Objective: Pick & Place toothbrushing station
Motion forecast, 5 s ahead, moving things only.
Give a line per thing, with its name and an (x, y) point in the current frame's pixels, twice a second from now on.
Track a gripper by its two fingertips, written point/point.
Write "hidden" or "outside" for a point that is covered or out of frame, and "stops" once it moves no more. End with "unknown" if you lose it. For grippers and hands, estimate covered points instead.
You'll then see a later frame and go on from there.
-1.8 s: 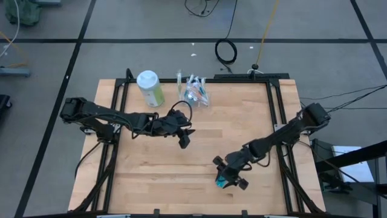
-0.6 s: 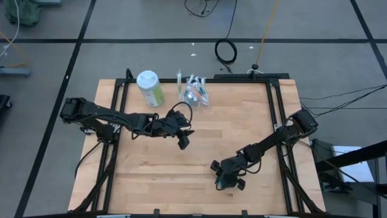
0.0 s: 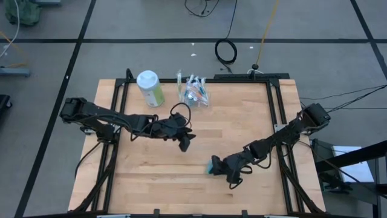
small teal mouthwash bottle: (209, 167) (205, 163) (205, 163) (204, 164) (204, 164) (203, 163) (204, 162) (204, 163) (203, 157) (193, 124) (189, 102)
robot's left gripper: (192, 130)/(196, 135) (194, 137)/(197, 142) (194, 152)/(195, 159) (202, 153)/(198, 158) (203, 152)/(199, 157) (203, 157)/(199, 161) (202, 156)/(197, 161) (201, 157)/(198, 160) (202, 157)/(199, 160) (191, 123)/(189, 124) (184, 95)/(181, 96)
robot's right gripper: (214, 176)/(211, 174) (211, 169)/(208, 165) (210, 168)/(210, 162) (213, 160)/(214, 155) (206, 160)/(206, 155) stops

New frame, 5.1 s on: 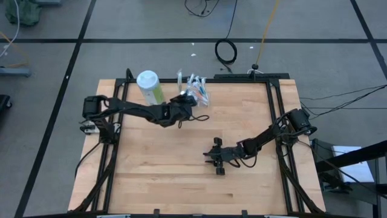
robot's left gripper: (185, 94)/(182, 95) (193, 95)/(191, 96) (189, 87)/(187, 88) (192, 89)/(189, 90) (193, 91)/(190, 92) (192, 89)/(188, 91) (192, 91)/(191, 93) (171, 100)/(171, 100) (143, 117)/(143, 118) (143, 123)/(143, 124) (151, 129)/(151, 130)
robot's right gripper: (205, 161)/(205, 156) (205, 161)/(205, 155) (205, 161)/(205, 155) (205, 161)/(205, 155) (205, 161)/(205, 155) (205, 161)/(205, 155) (205, 161)/(204, 156) (219, 149)/(218, 148) (246, 144)/(246, 144) (256, 140)/(256, 140) (251, 143)/(251, 143)

